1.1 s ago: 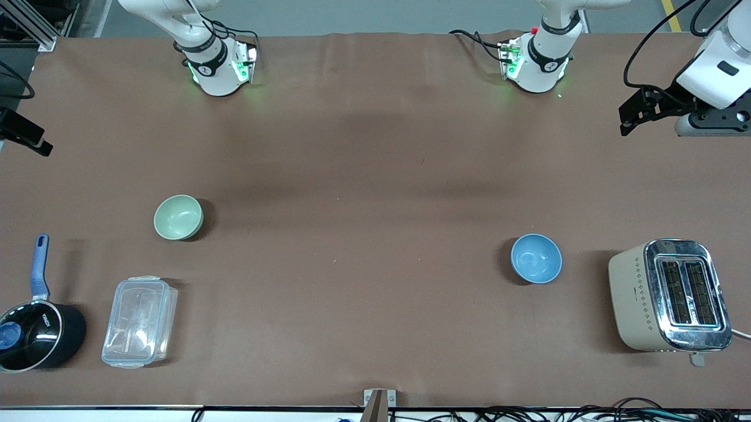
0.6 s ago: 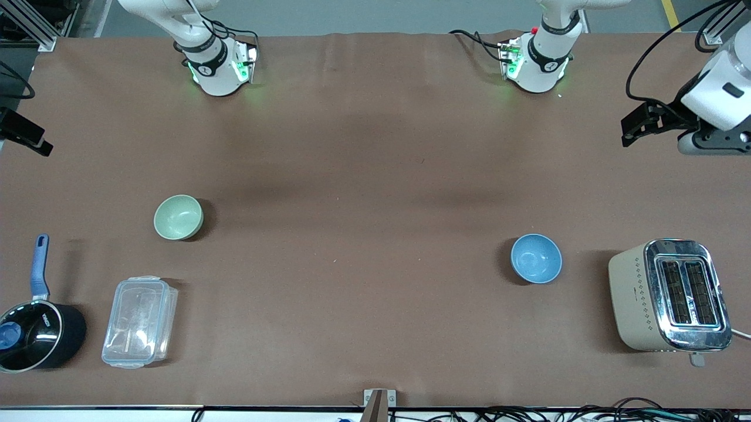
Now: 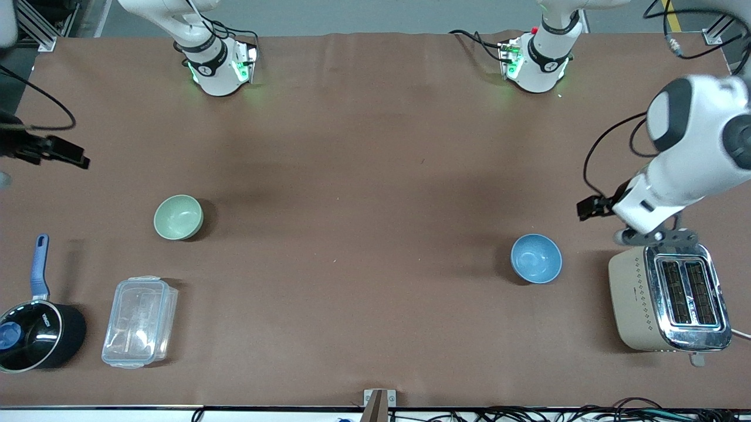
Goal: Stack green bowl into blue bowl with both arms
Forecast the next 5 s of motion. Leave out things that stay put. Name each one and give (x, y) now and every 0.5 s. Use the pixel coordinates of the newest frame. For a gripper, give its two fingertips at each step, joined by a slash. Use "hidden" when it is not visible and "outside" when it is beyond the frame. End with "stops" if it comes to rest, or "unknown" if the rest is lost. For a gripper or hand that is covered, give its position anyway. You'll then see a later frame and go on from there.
green bowl: (178, 217) (178, 217) (178, 217) (178, 217) (178, 217) (173, 217) (164, 217) (261, 225) (336, 211) (358, 207) (365, 205)
blue bowl: (536, 258) (536, 258) (533, 259) (491, 252) (402, 226) (367, 210) stops
robot's left gripper: (584, 214)/(625, 214) (558, 246)/(591, 245) (550, 255)/(564, 254) (521, 255)/(522, 255) (417, 220)/(419, 220) (384, 208)/(385, 208) (387, 225)/(405, 223) (456, 240)/(495, 229) (546, 225)/(591, 215) (599, 187)/(653, 186) (619, 137)/(672, 138)
robot's right gripper: (41, 160)/(85, 164) (107, 198)/(142, 200) (141, 214)/(172, 215) (145, 223)/(175, 225) (152, 223)/(168, 223) (155, 220)/(158, 220) (140, 216)/(142, 216) (238, 218)/(240, 219) (314, 201)/(316, 202) (341, 196)/(342, 197) (342, 198)/(344, 199)

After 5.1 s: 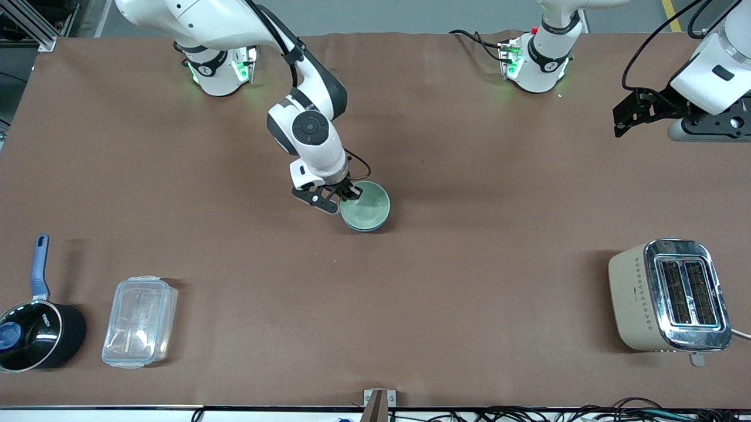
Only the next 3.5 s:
robot's right gripper: (344, 197)/(346, 198) (349, 193)/(351, 194) (345, 197)/(346, 198) (343, 198)/(350, 201) (296, 200)/(325, 214) (146, 182)/(188, 193) (12, 143)/(64, 149) outside/(51, 152)

